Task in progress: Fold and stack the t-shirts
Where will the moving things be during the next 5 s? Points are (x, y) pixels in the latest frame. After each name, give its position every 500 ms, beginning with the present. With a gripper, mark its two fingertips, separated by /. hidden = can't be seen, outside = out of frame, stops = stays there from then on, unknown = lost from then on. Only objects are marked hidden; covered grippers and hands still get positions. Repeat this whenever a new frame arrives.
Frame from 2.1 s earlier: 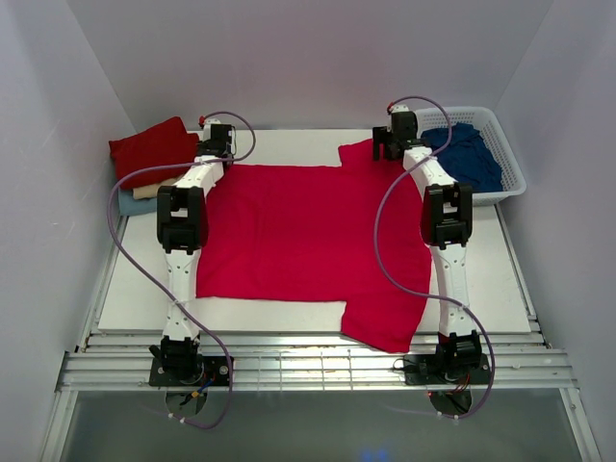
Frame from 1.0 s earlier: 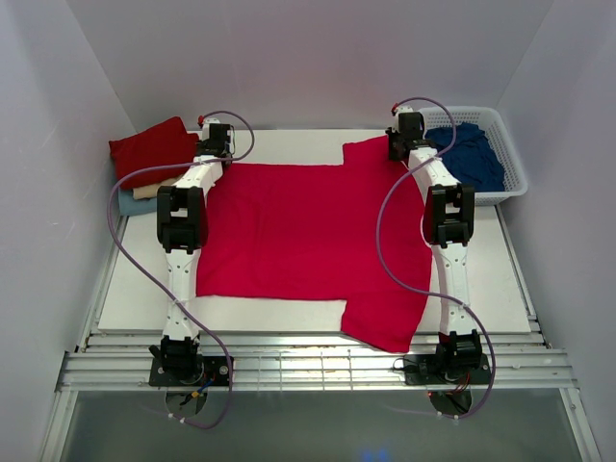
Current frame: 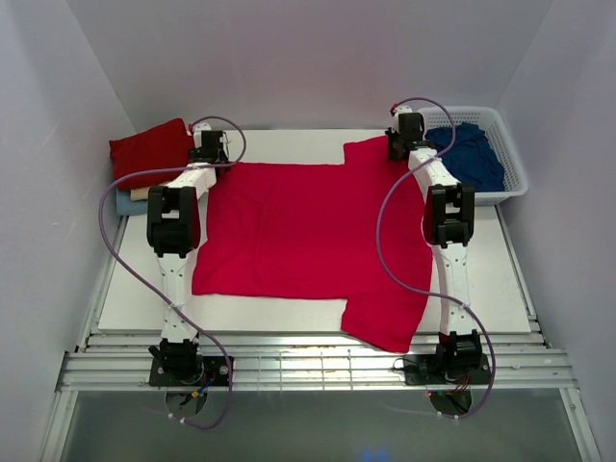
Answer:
crimson t-shirt: (325, 237) (325, 237) (325, 237) (325, 237) (325, 237) (325, 237) (325, 237) (325, 237) (324, 243) (323, 249) (323, 254)
robot's left gripper: (203, 172)/(219, 166) (197, 149)/(212, 141) (202, 149)/(216, 143) (209, 162)/(223, 157) (211, 164)/(225, 159) (216, 161)/(219, 160) (216, 160)/(218, 160) (213, 157)/(215, 156) (209, 170)/(211, 170) (203, 184)/(205, 183) (200, 190)/(202, 189)
robot's right gripper: (394, 152)/(397, 151) (394, 152)/(397, 151) (394, 152)/(397, 151) (394, 152)/(397, 151) (395, 152)/(397, 151) (395, 152)/(397, 152) (397, 154)/(398, 154) (403, 150)/(404, 149) (402, 174)/(402, 173) (402, 185)/(402, 185) (406, 198)/(407, 197)

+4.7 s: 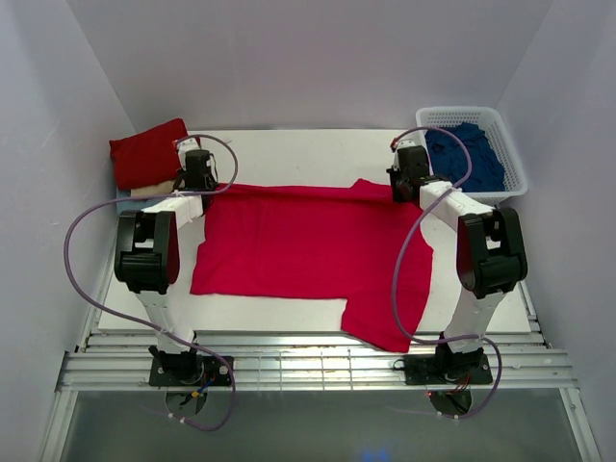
robot's left gripper: (200, 182)/(202, 181) (200, 195)/(202, 195) (199, 198)/(201, 197) (190, 208)/(203, 202) (245, 162)/(254, 160) (305, 193)/(310, 193) (290, 201)/(295, 201) (267, 214)/(272, 214) (302, 175)/(307, 175) (334, 200)/(337, 201) (340, 200)/(343, 200)
robot's right gripper: (402, 192)/(402, 192) (407, 198)/(407, 198) (405, 211)/(406, 211) (406, 217)/(407, 217) (408, 221)/(408, 221) (409, 230)/(410, 230) (409, 234)/(410, 234) (409, 233)/(412, 233) (403, 195)/(420, 194) (404, 206)/(417, 205) (399, 205)/(410, 203)

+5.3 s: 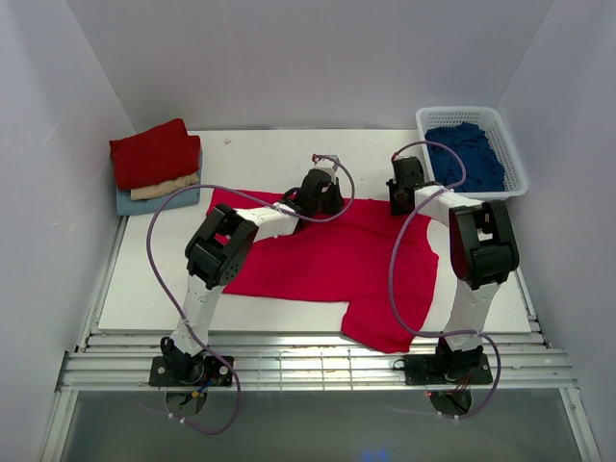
robot's left gripper: (341, 200)/(344, 201) (340, 202)/(344, 202) (339, 206)/(342, 206) (338, 215)/(341, 215) (346, 220)/(349, 221) (353, 216)/(355, 217) (352, 219)/(354, 219) (347, 222)/(350, 222) stops
robot's right gripper: (398, 209)/(404, 209) (400, 211)/(401, 211) (388, 229)/(389, 229) (386, 258)/(387, 258) (390, 258)/(394, 258) (394, 243)/(397, 242) (386, 235)/(389, 235) (379, 233)/(382, 232) (374, 226)/(378, 226) (381, 223)/(385, 223) (385, 231)/(389, 230)

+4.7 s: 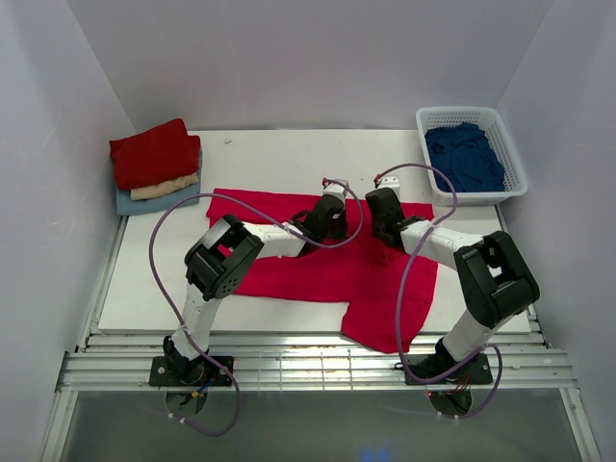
robot's left gripper: (346, 225)/(348, 225) (345, 225)/(348, 225) (344, 226)/(347, 227) (342, 228)/(345, 228) (347, 222)/(349, 223) (394, 245)/(396, 246) (392, 270)/(393, 271) (369, 269)/(370, 270) (355, 267)/(356, 267) (348, 266)/(349, 266) (344, 261)/(345, 261)
robot's right gripper: (384, 224)/(388, 224) (383, 232)/(388, 232) (384, 234)/(385, 234) (399, 228)/(399, 228) (414, 266)/(415, 266) (413, 277)/(421, 277) (413, 277)/(428, 277) (411, 272)/(425, 273) (403, 260)/(416, 260) (390, 233)/(401, 233) (379, 242)/(380, 242)

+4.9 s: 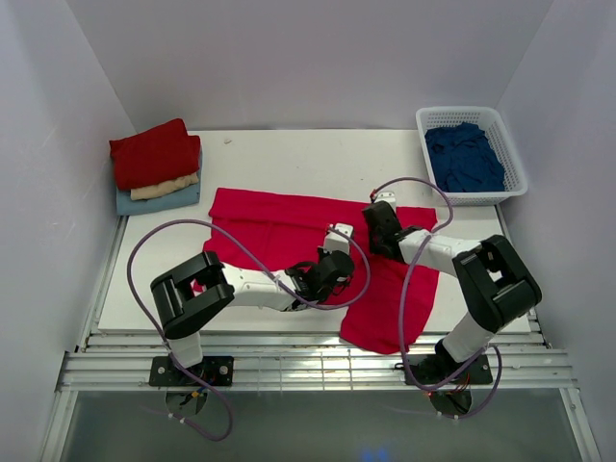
crimson t-shirt: (327, 260) (327, 260) (327, 260) (327, 260) (327, 260) (327, 260) (327, 260) (326, 259) (327, 258) (326, 250) (325, 237)
robot's left gripper: (344, 262)/(345, 262) (344, 261)/(345, 261) (340, 261)/(340, 262) (339, 262)/(340, 262) (337, 263)/(338, 264) (335, 265)/(336, 265) (329, 249)/(331, 249) (262, 186)/(262, 186) (255, 205)/(255, 205) (251, 201)/(251, 201) (249, 192)/(249, 192)
robot's right gripper: (380, 242)/(381, 242) (372, 242)/(373, 242) (365, 255)/(371, 253) (359, 257)/(366, 255) (355, 260)/(360, 259) (347, 260)/(348, 259) (348, 239)/(353, 238) (388, 226)/(389, 226) (399, 225)/(400, 225) (392, 211)/(393, 211) (386, 192)/(386, 192)

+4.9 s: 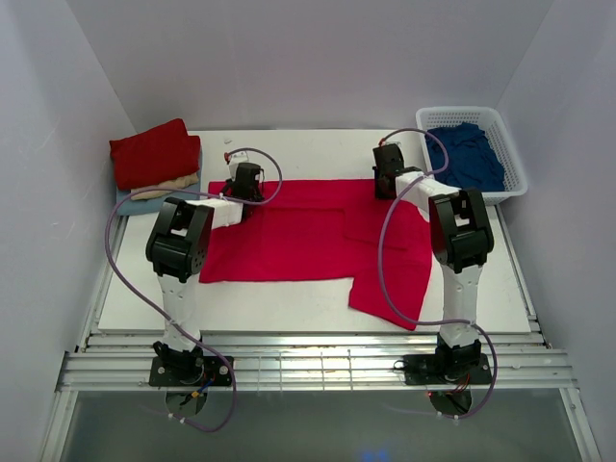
robot's left gripper: (249, 194)/(249, 194) (247, 184)/(247, 184) (224, 143)/(249, 137) (198, 266)/(220, 258) (193, 276)/(214, 265) (193, 268)/(211, 257) (195, 269)/(210, 259) stops
robot's right gripper: (386, 194)/(387, 194) (383, 186)/(385, 186) (393, 166)/(408, 165) (377, 270)/(390, 268) (380, 290)/(392, 289) (383, 299)/(395, 298) (385, 301)/(396, 300) (389, 300)/(400, 300) (392, 297)/(405, 298) (400, 308)/(413, 310) (400, 308)/(411, 310)

